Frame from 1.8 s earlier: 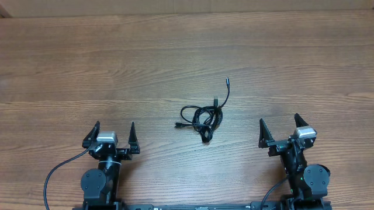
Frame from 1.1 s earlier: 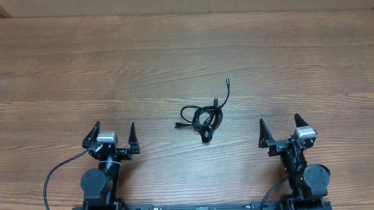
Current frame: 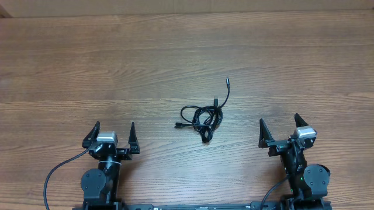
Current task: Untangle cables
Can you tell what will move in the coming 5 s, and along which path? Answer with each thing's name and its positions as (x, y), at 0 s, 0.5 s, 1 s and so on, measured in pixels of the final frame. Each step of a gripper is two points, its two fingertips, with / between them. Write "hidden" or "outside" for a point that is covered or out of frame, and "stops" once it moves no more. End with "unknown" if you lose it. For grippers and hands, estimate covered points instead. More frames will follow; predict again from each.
robot's left gripper: (101, 123)/(133, 123) (101, 123)/(133, 123) (101, 123)/(133, 123) (101, 123)/(133, 124) (97, 124)/(130, 125) (111, 107)/(144, 118) (142, 93)/(169, 112) (180, 98)/(201, 120) (189, 108)/(211, 127) (193, 119)/(219, 131) (196, 126)/(225, 132)

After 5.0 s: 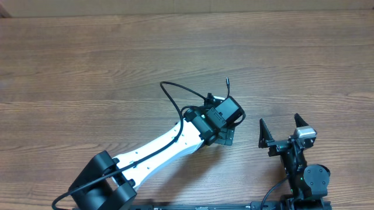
tangled black cable bundle: (206, 117) (206, 117) (206, 117) (208, 116) (208, 114) (217, 111) (219, 109) (208, 101) (204, 95) (207, 94) (209, 87)
robot's left gripper: (196, 126)/(225, 132) (196, 134)/(219, 137) (206, 130)/(220, 132) (209, 130)/(219, 131) (214, 131)/(215, 132) (216, 124)/(217, 125) (198, 128)/(199, 128) (191, 122)/(192, 123) (187, 114)/(188, 115) (190, 115)/(190, 115) (192, 109)/(193, 109)
robot's right gripper: (262, 120)/(293, 115) (262, 120)/(293, 115) (262, 120)/(293, 115) (262, 120)/(294, 115) (262, 120)/(294, 115) (262, 120)/(293, 115) (262, 120)/(293, 115) (264, 119)/(294, 115) (263, 130)/(288, 129) (249, 136)/(271, 133) (241, 123)/(246, 113)

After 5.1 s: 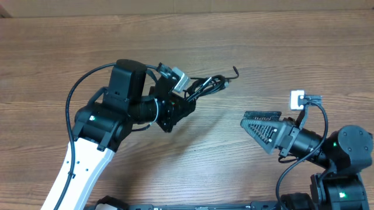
tangled black cable bundle: (209, 85) (241, 94) (250, 95) (246, 96) (242, 97) (242, 101) (237, 98) (217, 85) (213, 87) (221, 89) (225, 97)
robot's left gripper: (194, 106)/(194, 107) (222, 115)/(223, 115) (231, 117)/(231, 117) (232, 117)/(232, 118) (232, 116)/(232, 116) (236, 118)/(236, 119) (225, 106)/(225, 106) (206, 96)/(207, 96) (204, 96)/(204, 97) (208, 99)/(208, 99) (210, 106)/(210, 106)
robot's right gripper: (243, 121)/(245, 114) (248, 108)/(248, 110) (252, 103)/(253, 107) (253, 101)/(254, 104) (251, 103)/(251, 103) (250, 105)/(250, 105) (253, 112)/(253, 112) (255, 119)/(255, 119) (246, 110)/(254, 117) (239, 110)/(249, 112) (237, 113)/(251, 100)

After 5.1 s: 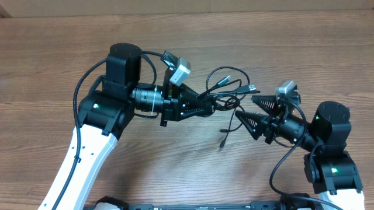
tangled black cable bundle: (226, 99) (224, 101) (230, 115) (232, 117) (225, 106) (214, 100) (217, 99) (226, 103) (234, 108) (238, 111) (244, 100)
robot's left gripper: (210, 107)/(210, 107) (210, 110)/(210, 110) (225, 124)/(225, 124) (226, 120)/(226, 121) (213, 105)/(213, 106) (209, 100)/(209, 100) (211, 102)/(211, 102) (220, 117)/(220, 117) (227, 118)/(227, 119) (207, 85)/(225, 98) (205, 91)/(224, 100)
robot's right gripper: (238, 111)/(252, 97) (243, 100)/(265, 87) (237, 102)/(257, 89) (233, 113)/(253, 105) (242, 115)/(264, 118) (242, 110)/(264, 109) (236, 121)/(255, 104) (234, 126)/(251, 98) (240, 115)/(240, 115) (240, 116)/(240, 116) (245, 103)/(245, 103)

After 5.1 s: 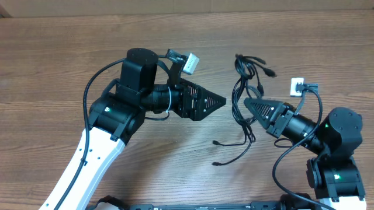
tangled black cable bundle: (245, 97) (251, 87) (253, 85) (253, 87) (253, 90) (240, 93) (241, 99) (248, 100) (249, 97) (257, 98) (259, 97)
robot's left gripper: (205, 92)/(224, 101) (218, 94)/(227, 106) (231, 98)/(238, 112) (240, 103)/(241, 105) (240, 104)/(240, 104) (232, 107)/(232, 107) (223, 107)/(223, 107) (228, 111)/(228, 111) (227, 107)/(227, 107) (238, 111)/(238, 111) (236, 108)/(236, 108)
robot's right gripper: (247, 99)/(247, 99) (252, 89)/(252, 89) (255, 85)/(255, 85) (253, 87)/(253, 87) (250, 92)/(250, 92) (243, 101)/(248, 104) stops

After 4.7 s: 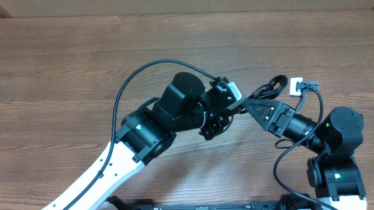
tangled black cable bundle: (259, 97) (260, 97) (259, 97) (256, 96) (252, 94) (243, 99) (221, 92) (207, 91) (218, 99) (225, 106) (228, 107)
robot's left gripper: (236, 109)/(237, 109) (237, 109)/(237, 109) (238, 108)/(238, 109) (234, 103)/(234, 103) (230, 101)/(230, 101) (217, 89)/(217, 89) (206, 90)/(206, 90) (188, 82)/(188, 82) (205, 89)/(205, 89) (224, 98)/(224, 98) (231, 103)/(232, 104)
robot's right gripper: (244, 102)/(246, 102) (244, 102)/(246, 102) (246, 100)/(246, 100) (244, 100)/(244, 100) (242, 105)/(242, 105) (240, 112)/(240, 112) (240, 114)/(240, 114) (238, 124)/(238, 119) (235, 116)/(234, 111) (232, 108)/(232, 107) (232, 106)/(232, 104)

